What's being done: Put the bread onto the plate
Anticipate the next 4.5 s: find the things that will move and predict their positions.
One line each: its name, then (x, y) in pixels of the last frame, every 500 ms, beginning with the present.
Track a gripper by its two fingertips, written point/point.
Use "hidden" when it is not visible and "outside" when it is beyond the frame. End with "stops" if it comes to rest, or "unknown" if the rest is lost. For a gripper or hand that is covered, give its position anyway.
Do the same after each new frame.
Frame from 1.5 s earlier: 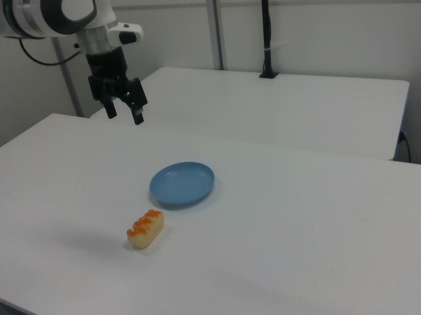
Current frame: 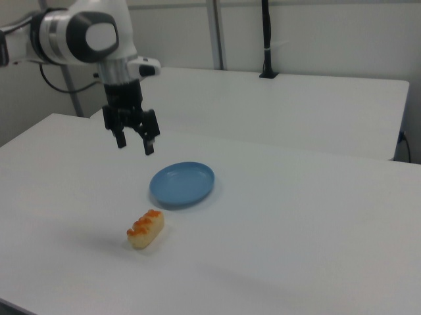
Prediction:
bread with orange topping: (145, 229) (145, 229) (145, 229) (144, 229) (143, 228) (156, 208) (178, 178) (179, 180) stops
gripper: (149, 155)/(124, 149) (154, 205)/(129, 198) (158, 227)/(133, 219) (157, 231)/(133, 224) (149, 233)/(135, 229) (159, 199)/(153, 197) (183, 182)/(176, 180) (187, 184)/(179, 182) (185, 173)/(163, 168) (165, 136)/(141, 132)

